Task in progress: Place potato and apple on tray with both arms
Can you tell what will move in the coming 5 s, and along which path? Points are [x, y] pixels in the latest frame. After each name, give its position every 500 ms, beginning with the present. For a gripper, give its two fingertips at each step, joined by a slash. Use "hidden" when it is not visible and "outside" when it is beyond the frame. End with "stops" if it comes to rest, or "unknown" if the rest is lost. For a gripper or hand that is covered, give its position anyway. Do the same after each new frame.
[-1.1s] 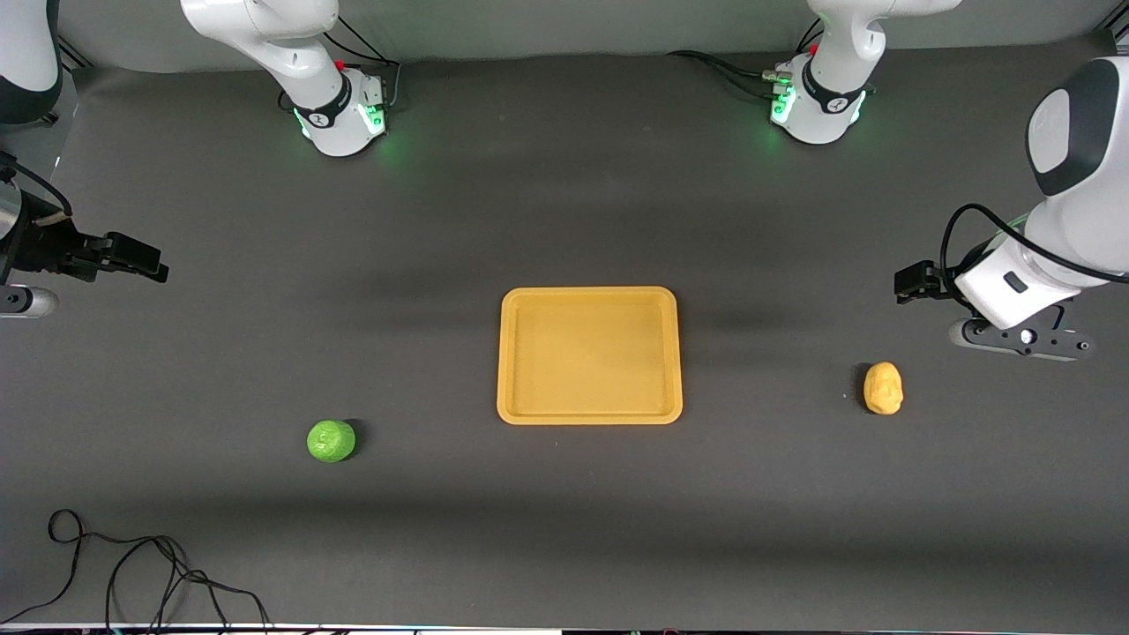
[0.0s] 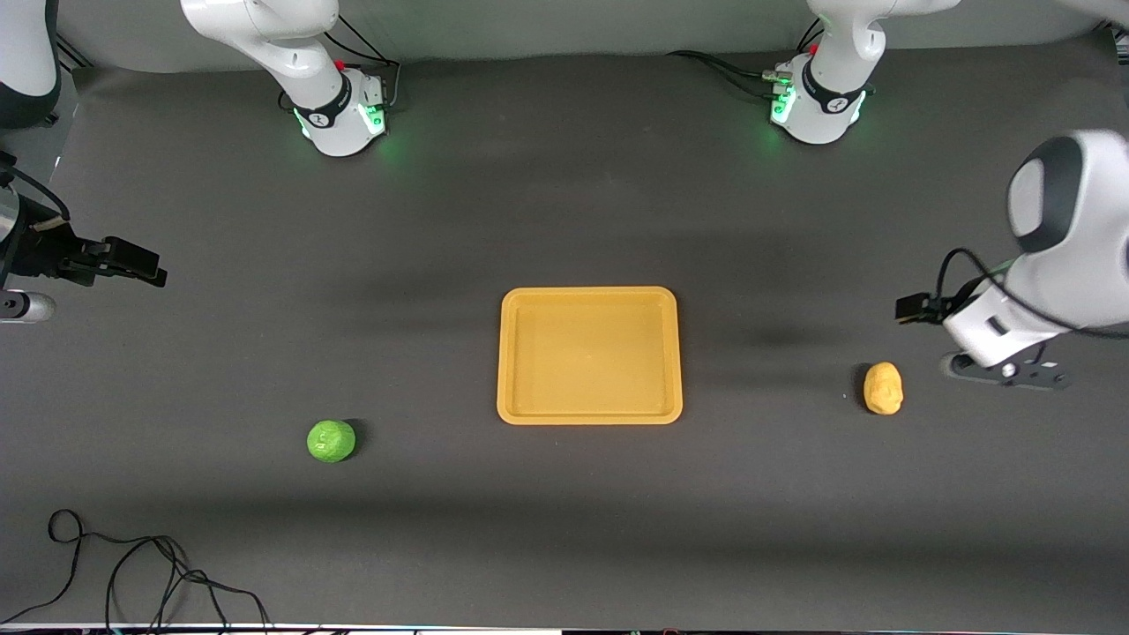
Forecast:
yellow potato: [882, 388] [882, 388] [882, 388] [882, 390] [873, 404] [779, 396] [682, 366] [659, 359] [641, 354] [622, 346] [619, 344]
robot's left gripper: [905, 318]/[970, 325] [863, 338]/[917, 350] [853, 352]/[901, 360] [859, 370]/[897, 375] [868, 383]/[895, 387] [765, 380]/[794, 385] [648, 333]/[676, 334] [642, 338]/[669, 339] [637, 341]/[684, 341] [695, 325]/[753, 322] [865, 313]/[934, 313]
robot's right gripper: [96, 279]/[161, 280] [97, 280]/[162, 280] [100, 281]/[165, 280] [105, 284]/[170, 284] [104, 285]/[169, 284] [119, 297]/[186, 293] [148, 363]/[217, 355] [192, 401]/[256, 392] [262, 435]/[315, 428] [303, 439]/[349, 435] [312, 444]/[350, 441]

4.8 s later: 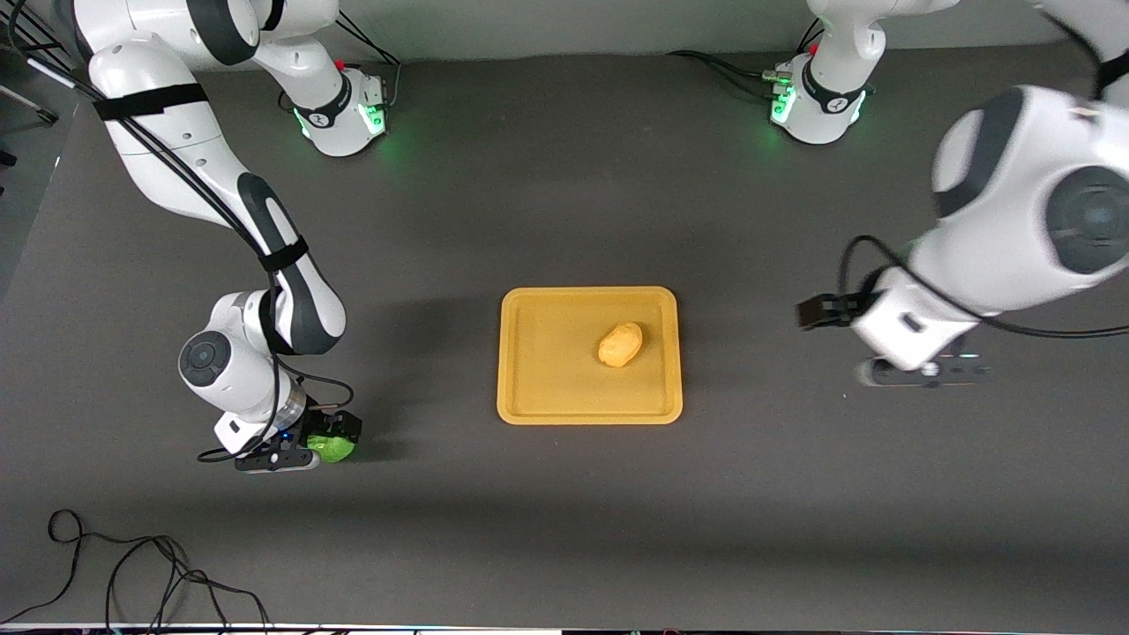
green apple: [330, 441] [321, 404] [312, 368] [361, 320] [523, 290] [558, 323] [556, 347] stops
robot's left gripper: [807, 323]/[872, 321] [882, 309]/[953, 313] [919, 327]/[986, 333] [924, 326]/[994, 334] [912, 325]/[987, 333] [904, 315]/[978, 323] [912, 313]/[986, 323] [923, 313]/[996, 321] [923, 313]/[997, 321] [929, 302]/[1004, 311] [927, 301]/[1002, 310]
robot's right gripper: [307, 441]/[352, 438] [308, 451]/[343, 448] [237, 412]/[282, 406] [340, 322]/[388, 320] [523, 272]/[568, 277] [540, 331]/[579, 336] [532, 351]/[568, 356] [533, 357]/[568, 362] [523, 356]/[570, 363] [455, 295]/[515, 308] [270, 285]/[341, 289]

